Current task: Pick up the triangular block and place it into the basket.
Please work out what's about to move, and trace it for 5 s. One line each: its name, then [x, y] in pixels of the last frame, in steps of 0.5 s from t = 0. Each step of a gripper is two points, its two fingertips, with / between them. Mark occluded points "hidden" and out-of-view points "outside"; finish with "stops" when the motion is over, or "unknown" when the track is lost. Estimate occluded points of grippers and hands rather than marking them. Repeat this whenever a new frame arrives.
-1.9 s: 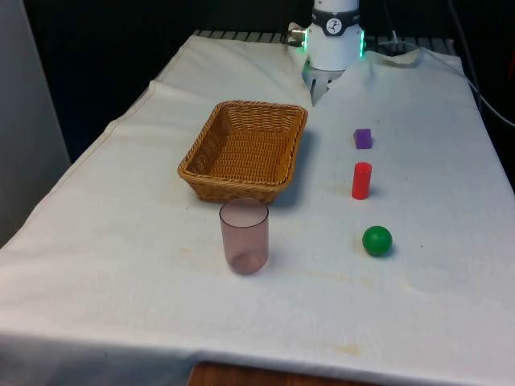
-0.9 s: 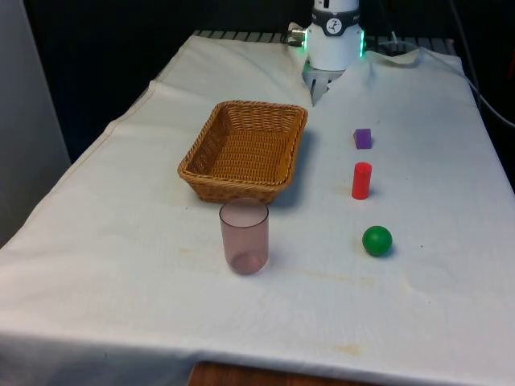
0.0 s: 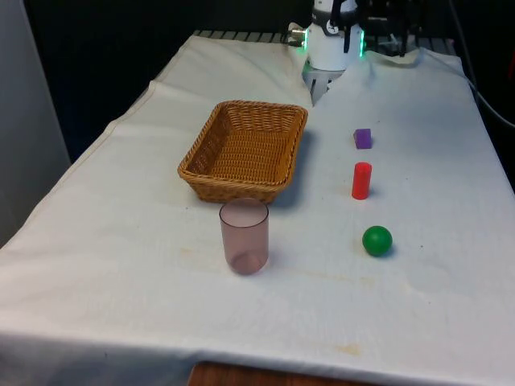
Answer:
purple triangular block: [363, 138] [363, 138] [363, 138] [363, 138] [363, 138] [363, 138] [363, 138] [363, 138] [357, 138] [360, 122] [360, 99]
black robot gripper: [346, 52]/[402, 56] [351, 73]/[405, 77] [355, 93]/[406, 96] [355, 113]/[404, 115] [351, 123]/[399, 124] [344, 127]/[392, 128] [338, 130]/[385, 132] [336, 133]/[380, 135] [348, 142]/[366, 143] [350, 126]/[369, 127] [350, 104]/[369, 104]

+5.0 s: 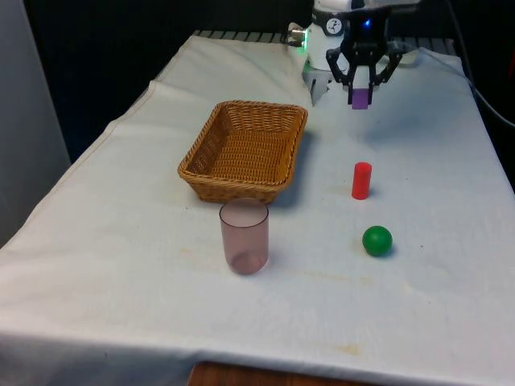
purple triangular block: [360, 99] [340, 99] [321, 99] [301, 99] [272, 119] [244, 141] [240, 146] [238, 147] [228, 141] [224, 159] [224, 159]
black robot gripper: [350, 104]/[369, 104] [330, 104]/[350, 104] [311, 105]/[331, 105] [291, 105]/[311, 105] [261, 125]/[281, 127] [234, 145]/[254, 148] [229, 150]/[249, 154] [227, 150]/[253, 154] [217, 145]/[267, 151] [227, 142]/[276, 150] [229, 127]/[280, 134]

